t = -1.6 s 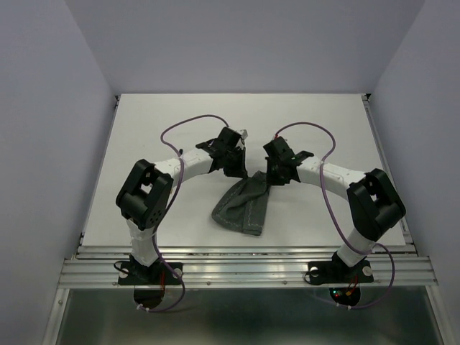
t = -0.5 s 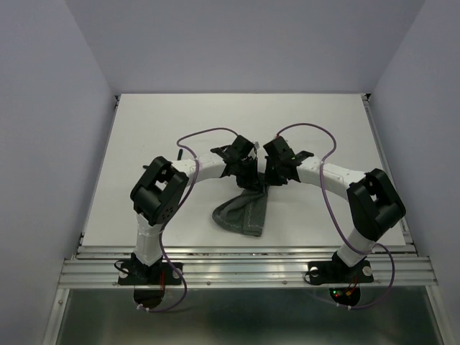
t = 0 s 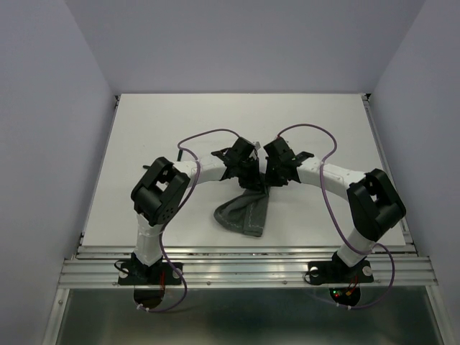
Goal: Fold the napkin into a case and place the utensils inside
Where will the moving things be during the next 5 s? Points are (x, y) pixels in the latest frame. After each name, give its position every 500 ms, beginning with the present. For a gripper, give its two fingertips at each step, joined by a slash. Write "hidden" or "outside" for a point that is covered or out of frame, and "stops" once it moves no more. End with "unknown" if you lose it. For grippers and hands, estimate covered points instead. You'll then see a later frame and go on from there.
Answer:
robot's left gripper: (264, 189)/(264, 189) (266, 186)/(268, 185) (266, 186)/(269, 185) (267, 186)/(269, 185) (268, 190)/(268, 190) (271, 189)/(271, 189) (274, 191)/(274, 191) (274, 191)/(274, 191) (269, 188)/(275, 189) (258, 185)/(273, 187) (246, 177)/(264, 179)

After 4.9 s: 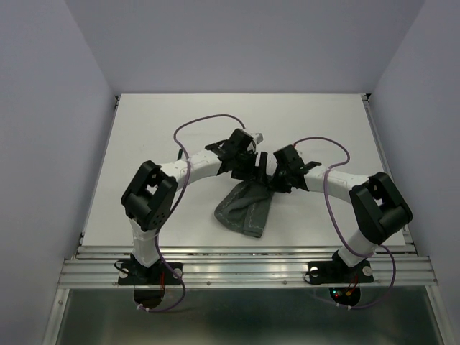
dark grey napkin: (246, 205) (246, 204) (246, 202) (249, 202) (253, 201) (255, 194) (255, 193) (257, 193) (258, 192) (259, 191) (260, 190)
robot's left gripper: (250, 180)/(266, 182) (233, 180)/(253, 181) (212, 201)/(229, 196) (221, 217)/(236, 214) (230, 212)/(230, 212) (219, 188)/(232, 187) (214, 181)/(227, 179) (213, 187)/(227, 185) (214, 197)/(228, 194) (225, 195)/(225, 195) (228, 193)/(228, 193)
robot's right gripper: (270, 187)/(270, 187) (270, 187)/(270, 187) (270, 186)/(270, 186) (270, 185)/(270, 185) (277, 185)/(277, 185) (281, 188)/(288, 193) (277, 188)/(283, 191) (260, 167)/(264, 169) (265, 167)/(269, 168) (279, 176)/(283, 178) (290, 182)/(292, 183)

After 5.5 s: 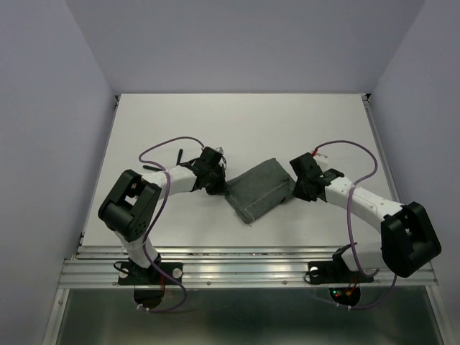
dark grey napkin: (260, 190) (260, 190) (261, 190) (260, 194) (259, 202) (258, 202) (259, 201) (259, 201) (260, 202) stops
robot's left gripper: (228, 193)/(228, 193) (229, 193)/(229, 193) (230, 193)/(230, 193) (228, 200)/(228, 200) (214, 201)/(227, 200) (233, 173)/(252, 175) (245, 185)/(253, 187) (252, 187)/(252, 187) (255, 185)/(255, 185) (263, 193)/(263, 193) (267, 197)/(267, 197)
robot's right gripper: (300, 195)/(300, 195) (291, 188)/(291, 188) (288, 187)/(288, 187) (288, 195)/(288, 195) (289, 201)/(289, 201) (290, 198)/(290, 198) (290, 198)/(290, 198) (289, 198)/(289, 198) (289, 198)/(289, 198) stops

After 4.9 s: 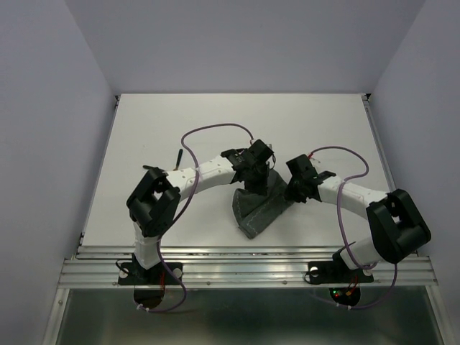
robot's left gripper: (266, 194)/(266, 194) (272, 206)/(272, 206) (272, 210)/(272, 210) (273, 210)/(273, 210) (272, 210)/(272, 210) (271, 210)/(271, 210) (272, 210)/(272, 210) (271, 209)/(271, 209) (269, 206)/(274, 206) (250, 194)/(263, 194) (244, 202)/(254, 202)
robot's right gripper: (287, 196)/(287, 196) (285, 196)/(285, 196) (285, 197)/(285, 197) (279, 189)/(289, 196) (273, 188)/(286, 195) (269, 186)/(284, 194) (276, 187)/(286, 192) (281, 191)/(285, 193) (285, 198)/(285, 198) (283, 198)/(283, 198) (282, 196)/(282, 196)

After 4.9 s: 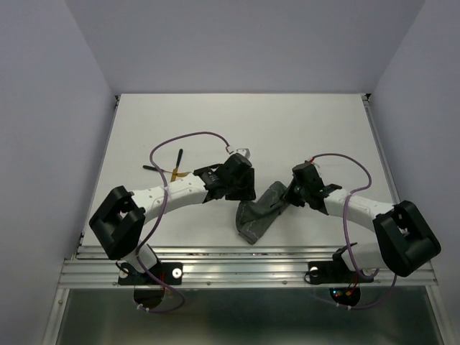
dark grey napkin: (262, 212) (261, 210) (260, 209) (261, 210) (264, 212) (264, 211) (263, 205) (262, 199) (260, 195) (262, 194) (267, 197)
robot's left gripper: (243, 197)/(255, 197) (256, 210)/(256, 210) (264, 223)/(264, 223) (264, 231)/(266, 231) (263, 234)/(263, 234) (263, 234)/(263, 234) (263, 233)/(263, 233) (253, 219)/(266, 223) (230, 217)/(244, 216) (244, 218)/(245, 217) (251, 221)/(251, 221)
robot's right gripper: (282, 197)/(282, 197) (280, 193)/(280, 193) (277, 190)/(277, 190) (275, 188)/(281, 193) (278, 204)/(292, 215) (272, 210)/(283, 221) (266, 219)/(268, 221) (266, 212)/(266, 212) (264, 200)/(264, 200) (265, 201)/(272, 202) (270, 211)/(277, 216)

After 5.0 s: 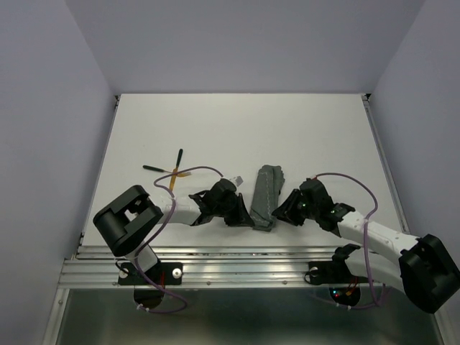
robot's left gripper: (253, 224)/(253, 224) (255, 225)/(255, 225) (256, 225)/(256, 225) (256, 225)/(256, 225) (251, 219)/(258, 218) (261, 205)/(265, 204) (265, 187)/(279, 187) (270, 185)/(283, 184) (272, 185)/(279, 185) (272, 185)/(282, 186) (273, 177)/(288, 178)
robot's right gripper: (272, 214)/(275, 217) (273, 213)/(273, 213) (270, 218)/(270, 218) (271, 224)/(271, 224) (271, 224)/(272, 225) (280, 203)/(289, 209) (297, 187)/(303, 191) (285, 186)/(292, 192) (285, 187)/(285, 187) stops

